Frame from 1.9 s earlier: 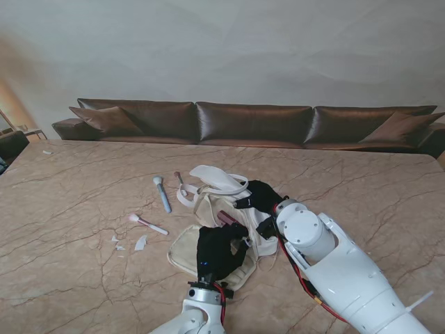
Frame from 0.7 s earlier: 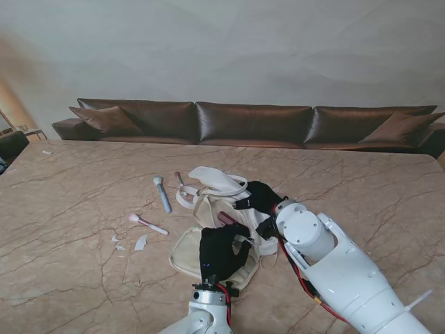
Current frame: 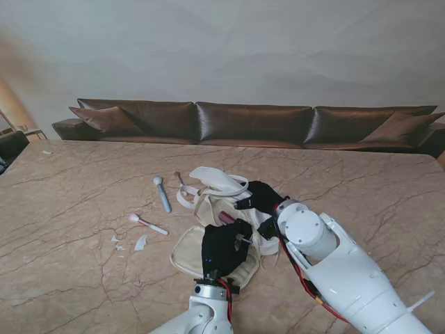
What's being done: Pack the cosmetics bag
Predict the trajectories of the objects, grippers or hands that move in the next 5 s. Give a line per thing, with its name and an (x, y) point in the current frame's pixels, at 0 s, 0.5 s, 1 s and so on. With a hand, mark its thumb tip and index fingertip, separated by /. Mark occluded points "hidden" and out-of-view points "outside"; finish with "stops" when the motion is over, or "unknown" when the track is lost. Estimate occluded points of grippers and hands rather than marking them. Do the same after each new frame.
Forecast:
white cosmetics bag: (222, 228) (225, 228) (227, 229) (226, 230) (222, 230) (220, 230) (220, 230) (221, 231) (224, 231) (229, 233) (231, 233)
left hand: (248, 239)/(250, 232) (245, 237)/(248, 230) (244, 236)/(247, 228) (245, 234)/(247, 227) (245, 234)/(247, 226) (245, 233)/(247, 225) (245, 231)/(246, 223) (238, 228)/(238, 220) (225, 221)/(224, 213) (211, 213)/(210, 204) (206, 206)/(202, 197)
right hand: (235, 205)/(241, 184) (237, 203)/(243, 184) (242, 203)/(245, 185) (247, 218)/(250, 190) (248, 250)/(255, 199) (250, 249)/(253, 201) (256, 236)/(248, 208) (255, 236)/(250, 212) (258, 236)/(252, 213) (263, 236)/(257, 215) (266, 236)/(261, 215)

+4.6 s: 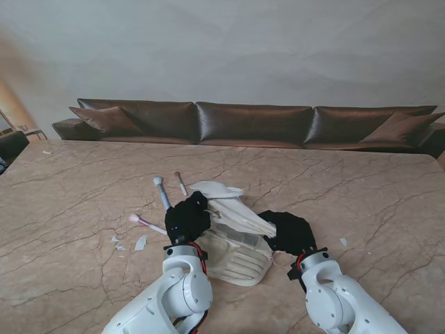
white cosmetics bag: (230, 233) (232, 233) (232, 232) (233, 232) (234, 235) (234, 236) (234, 235) (234, 232) (233, 229) (236, 226) (241, 223)
maroon lipstick tube: hidden hidden hidden hidden hidden hidden hidden hidden (235, 224) (240, 219) (246, 215)
left hand: (208, 211)/(207, 202) (205, 205)/(200, 196) (203, 203)/(198, 194) (202, 203)/(197, 194) (202, 207)/(199, 198) (203, 210)/(201, 201) (206, 212)/(205, 203) (208, 213)/(207, 204) (207, 213)/(206, 204) (205, 214)/(202, 199) (185, 212)/(185, 199)
right hand: (264, 237)/(258, 215) (267, 236)/(261, 215) (268, 235)/(263, 214) (267, 235)/(263, 212) (262, 240)/(263, 202) (250, 238)/(253, 192) (236, 230)/(235, 183) (232, 221)/(228, 182) (235, 210)/(233, 185) (240, 202)/(240, 179) (246, 198)/(245, 175)

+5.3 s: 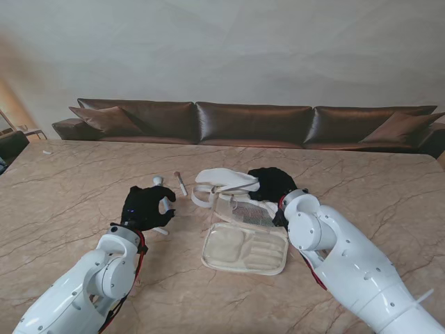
white cosmetics bag: (243, 222) (246, 214) (245, 209) stops
maroon lipstick tube: (249, 212) (254, 205) (253, 201) (251, 199) (250, 199) stops
left hand: (173, 211)/(175, 199) (148, 220)/(152, 207) (140, 227)/(148, 214) (142, 231)/(150, 216) (146, 228)/(151, 218) stops
right hand: (250, 196)/(248, 173) (253, 189)/(252, 167) (251, 186)/(250, 165) (248, 184)/(246, 163) (247, 184)/(245, 164) (246, 184)/(245, 164) (245, 185)/(244, 164) stops

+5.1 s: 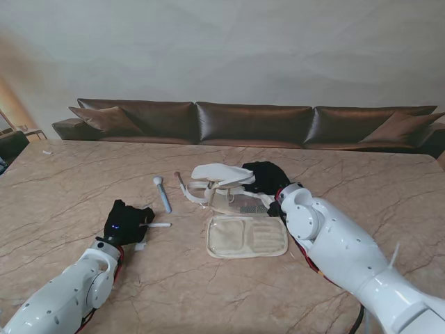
white cosmetics bag: (243, 211) (243, 212) (242, 212) (238, 213) (234, 213) (232, 214) stops
pink and white makeup brush: (150, 225) (154, 228) (163, 225) (188, 231) (214, 237) (220, 234) (218, 230) (218, 229) (225, 231) (236, 233) (241, 235)
maroon lipstick tube: (248, 202) (247, 202) (247, 202) (244, 204) (241, 205) stops
left hand: (146, 227)/(152, 219) (150, 230)/(155, 223) (159, 227)/(163, 220) (184, 232)/(189, 225) (211, 238)/(216, 231) (218, 234)/(222, 227) (216, 230)/(221, 224) (216, 230)/(221, 224) (224, 232)/(229, 225) (236, 235)/(241, 227) (247, 238)/(252, 230)
right hand: (243, 186)/(242, 166) (242, 187)/(242, 166) (241, 187)/(241, 166) (239, 188)/(238, 167) (237, 188)/(236, 167) (236, 189)/(235, 167) stops

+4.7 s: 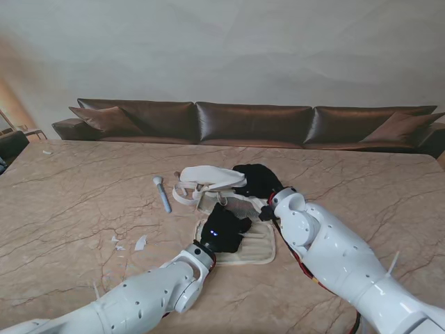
light blue makeup brush: (162, 194) (162, 194) (162, 194) (162, 194) (163, 194) (164, 194) (164, 195) (164, 199) (165, 203) (163, 207) (161, 210)
left hand: (242, 236)/(247, 228) (250, 240)/(256, 232) (217, 224)/(222, 215) (189, 211)/(194, 202) (179, 206)/(185, 197) (170, 200)/(176, 193) (162, 197)/(169, 190) (162, 201)/(168, 194) (162, 205)/(167, 198) (158, 209)/(165, 200) (155, 212)/(163, 202)
right hand: (234, 190)/(233, 168) (233, 191)/(232, 169) (237, 191)/(236, 169) (241, 191)/(239, 170) stops

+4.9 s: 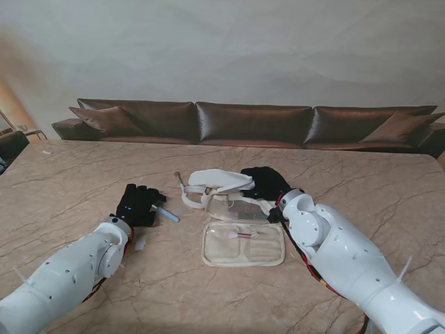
light blue makeup brush: (161, 210) (162, 211) (163, 212) (163, 212) (163, 214) (164, 215) (167, 214) (169, 216) (171, 222) (174, 227) (176, 233)
left hand: (154, 212)/(163, 201) (155, 212)/(163, 203) (156, 212)/(162, 206) (156, 213)/(162, 207) (157, 215)/(162, 208) (158, 216)/(163, 209) (161, 216)/(165, 209) (162, 218)/(167, 211) (164, 223)/(168, 216) (165, 229)/(169, 222) (167, 235)/(170, 228)

